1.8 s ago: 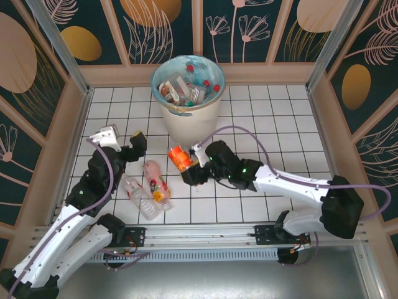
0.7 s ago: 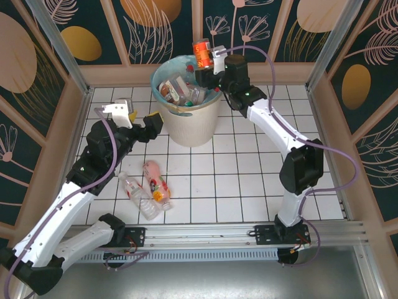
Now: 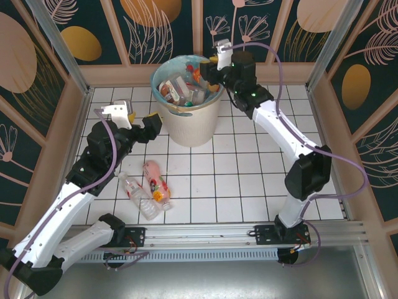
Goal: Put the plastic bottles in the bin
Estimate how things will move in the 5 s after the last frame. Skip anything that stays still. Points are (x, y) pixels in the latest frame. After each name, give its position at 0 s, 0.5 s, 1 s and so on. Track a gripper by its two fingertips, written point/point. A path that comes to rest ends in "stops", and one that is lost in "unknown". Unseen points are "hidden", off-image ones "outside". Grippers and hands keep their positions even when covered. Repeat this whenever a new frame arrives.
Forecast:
pink plastic bottle: (157, 184) (157, 184) (157, 184) (157, 184) (157, 184) (158, 182) (143, 150) (144, 88) (183, 61) (189, 74) (196, 86)
robot's left gripper: (135, 112)/(156, 113) (131, 128)/(152, 126) (127, 140)/(148, 135) (138, 170)/(156, 163) (145, 177)/(162, 171) (151, 176)/(166, 171) (139, 153)/(148, 150) (123, 56)/(135, 55) (188, 42)/(198, 45) (198, 81)/(206, 85) (190, 79)/(205, 89)
robot's right gripper: (202, 63)/(210, 60) (193, 71)/(199, 70) (190, 70)/(199, 68) (190, 129)/(198, 122) (190, 140)/(198, 132) (188, 139)/(196, 132) (191, 136)/(200, 129) (212, 119)/(223, 112) (223, 117)/(234, 111) (213, 116)/(224, 110) (202, 42)/(214, 39)

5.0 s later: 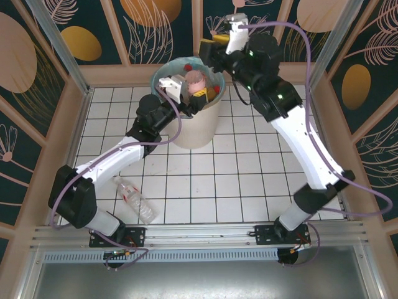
pink plastic bottle: (196, 86) (192, 90) (189, 93) (192, 100) (202, 101) (204, 102) stops
clear bottle with white cap: (136, 199) (136, 199) (136, 199) (136, 199) (136, 199) (136, 199) (136, 199) (136, 199) (136, 199) (139, 198) (134, 173)
robot's left gripper: (190, 79)/(205, 89) (184, 80)/(203, 92) (169, 87)/(192, 98) (134, 107)/(159, 112) (128, 117)/(153, 119) (123, 123)/(148, 120) (120, 130)/(145, 124) (113, 160)/(133, 148) (119, 189)/(139, 176) (130, 202)/(147, 190) (130, 174)/(143, 167)
robot's right gripper: (202, 42)/(214, 39) (182, 63)/(191, 61) (168, 67)/(176, 64) (167, 79)/(175, 75) (199, 89)/(206, 87) (196, 91)/(203, 89) (188, 84)/(202, 80) (150, 128)/(165, 114) (166, 162)/(178, 149) (170, 155)/(182, 142) (172, 148)/(185, 135)

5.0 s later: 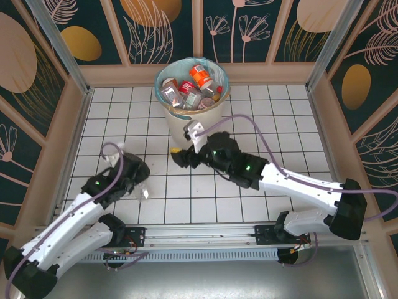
orange-label plastic bottle: (204, 82) (204, 82) (204, 82) hidden (207, 85) (210, 87) stops
clear bottle with white cap: (134, 173) (142, 99) (182, 108) (184, 96) (196, 64) (199, 74) (200, 75) (201, 78) (205, 80) (210, 81) (207, 75)
robot's left gripper: (130, 176)/(143, 168) (150, 93)/(164, 97) (181, 106)/(191, 115) (166, 102)/(187, 119) (108, 114)/(138, 118) (122, 119)/(150, 123) (125, 120)/(153, 124) (125, 122)/(153, 125) (122, 123)/(150, 125) (121, 126)/(148, 127) (121, 128)/(149, 128)
robot's right gripper: (172, 149)/(185, 136) (190, 68)/(205, 55) (172, 78)/(183, 69) (172, 73)/(177, 67) (195, 27)/(203, 23) (190, 48)/(198, 44) (191, 48)/(199, 45) (194, 51)/(202, 48) (195, 49)/(204, 46) (200, 51)/(209, 48) (200, 47)/(208, 45)

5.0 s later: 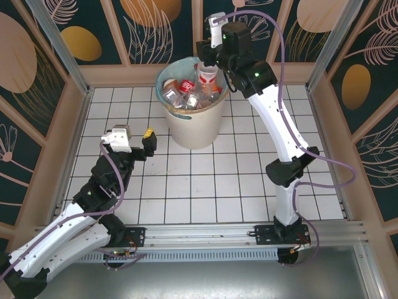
clear bottle with white cap: (207, 75) (202, 75) (195, 79) (188, 83) (182, 87) (185, 87) (189, 86) (191, 86) (194, 86) (192, 86) (189, 88)
robot's left gripper: (121, 128)/(149, 128) (122, 128)/(149, 129) (119, 129)/(146, 129) (116, 131)/(143, 129) (115, 131)/(142, 129) (114, 132)/(140, 130) (116, 133)/(142, 131) (113, 136)/(139, 132) (109, 138)/(134, 133) stops
robot's right gripper: (200, 47)/(208, 45) (195, 45)/(203, 42) (174, 52)/(182, 46) (170, 57)/(177, 51) (166, 64)/(172, 57) (168, 92)/(183, 73) (182, 86)/(194, 74) (191, 94)/(202, 85) (192, 85)/(203, 77) (193, 97)/(206, 85) (195, 109)/(205, 98)

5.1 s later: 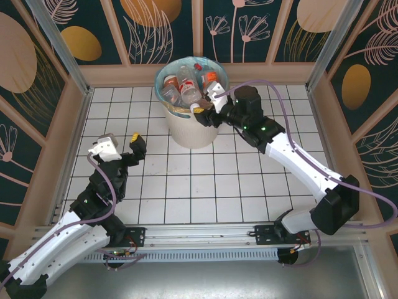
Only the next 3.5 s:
clear bottle with white cap: (189, 88) (191, 84) (192, 82) (188, 79) stops
robot's left gripper: (110, 139)/(135, 133) (108, 140)/(134, 134) (108, 142)/(133, 135) (105, 145)/(129, 138) (104, 146)/(129, 138) (94, 139)/(118, 127) (100, 140)/(122, 131) (100, 143)/(122, 137)
robot's right gripper: (195, 110)/(204, 98) (192, 107)/(200, 97) (195, 98)/(203, 91) (193, 97)/(202, 91) (194, 87)/(204, 81) (286, 95)/(304, 99) (271, 141)/(287, 144) (274, 136)/(293, 140)

